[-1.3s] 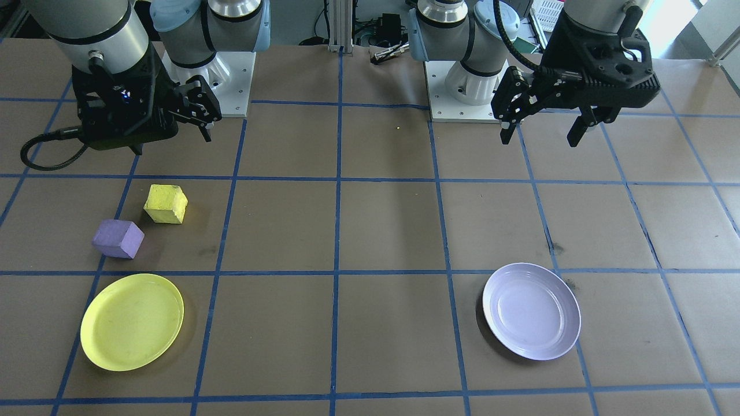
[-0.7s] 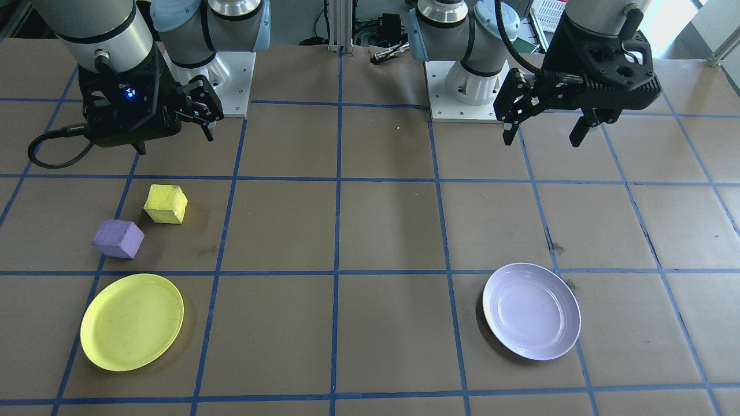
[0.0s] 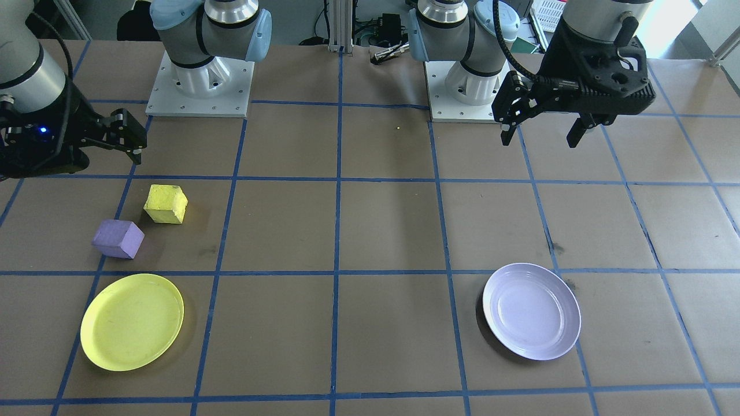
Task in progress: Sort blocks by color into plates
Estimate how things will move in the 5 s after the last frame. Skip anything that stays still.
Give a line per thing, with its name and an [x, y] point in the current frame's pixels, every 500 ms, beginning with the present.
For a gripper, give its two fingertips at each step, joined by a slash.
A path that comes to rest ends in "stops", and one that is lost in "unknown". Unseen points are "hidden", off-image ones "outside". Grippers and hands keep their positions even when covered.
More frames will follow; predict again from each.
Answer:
yellow block: [165, 203] [167, 204] [168, 205] [167, 208] [148, 233] [131, 262] [130, 306] [138, 311] stops
robot's right gripper: [140, 159]/[78, 167] [159, 157]/[109, 163] [185, 183]/[146, 187] [173, 192]/[169, 192] [167, 197]/[163, 197] [140, 242]/[131, 243] [156, 285]/[108, 288] [153, 284]/[103, 289] [124, 265]/[74, 275] [123, 238]/[79, 244] [131, 232]/[92, 236]

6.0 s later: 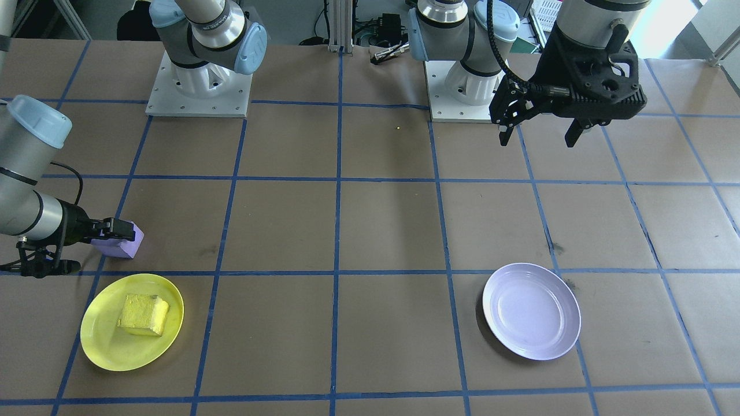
purple block: [118, 238] [145, 229] [173, 219] [244, 211] [350, 204] [376, 217] [386, 230] stops
robot's left gripper: [565, 142]/[504, 142] [567, 142]/[506, 142] [567, 143]/[505, 142] [567, 143]/[506, 143] [566, 143]/[505, 143] [566, 140]/[505, 140] [574, 128]/[512, 128] [567, 129]/[507, 130] [533, 158]/[479, 162] [494, 175]/[441, 177] [466, 199]/[418, 198]
robot's right gripper: [129, 238]/[102, 239] [123, 236]/[123, 236] [147, 219]/[147, 219] [258, 195]/[258, 195] [356, 196]/[356, 196] [405, 205]/[364, 210] [399, 209]/[357, 214] [348, 207]/[300, 211] [240, 178]/[182, 176] [211, 122]/[149, 118] [212, 106]/[149, 106]

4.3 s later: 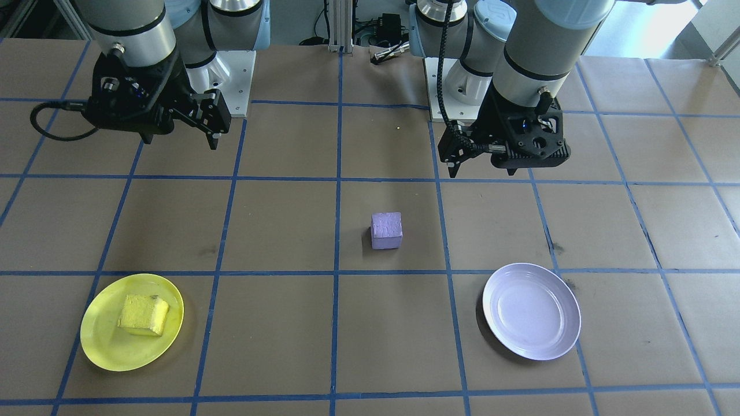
purple block: [386, 230] [386, 230] [386, 230] [386, 230] [386, 230] [386, 230] [385, 231] [383, 233] [421, 246] [478, 265] [534, 283]
robot's left gripper: [508, 170]/[455, 173] [477, 183]/[427, 183] [456, 213]/[409, 211] [428, 223]/[383, 219] [413, 225]/[370, 220] [406, 226]/[365, 221] [404, 230]/[365, 225] [383, 232]/[383, 232] [399, 224]/[399, 224] [481, 242]/[481, 242] [534, 278]/[534, 278]
robot's right gripper: [215, 147]/[154, 141] [211, 109]/[149, 107] [213, 106]/[150, 107] [213, 106]/[151, 107] [213, 105]/[150, 106] [214, 102]/[152, 103] [213, 106]/[151, 107] [212, 115]/[149, 116] [212, 116]/[149, 116] [212, 117]/[150, 117] [213, 107]/[150, 107]

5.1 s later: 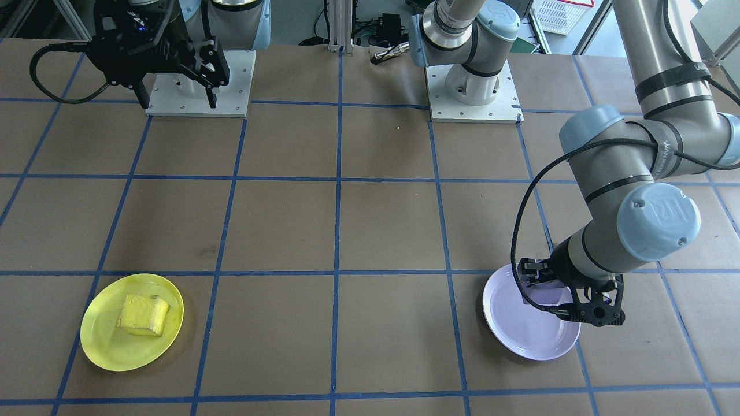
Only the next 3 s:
purple block: [548, 288] [536, 310] [525, 324] [519, 317] stops
robot's left gripper: [541, 283]/[540, 283] [569, 298]/[523, 294] [574, 297]/[526, 293] [607, 270]/[551, 267] [617, 229]/[560, 232] [630, 179]/[569, 183] [630, 154]/[568, 159]
robot's right gripper: [213, 105]/[150, 105] [209, 86]/[146, 85] [212, 84]/[149, 83] [211, 87]/[148, 86] [212, 86]/[148, 86] [216, 102]/[153, 103] [218, 109]/[155, 111]

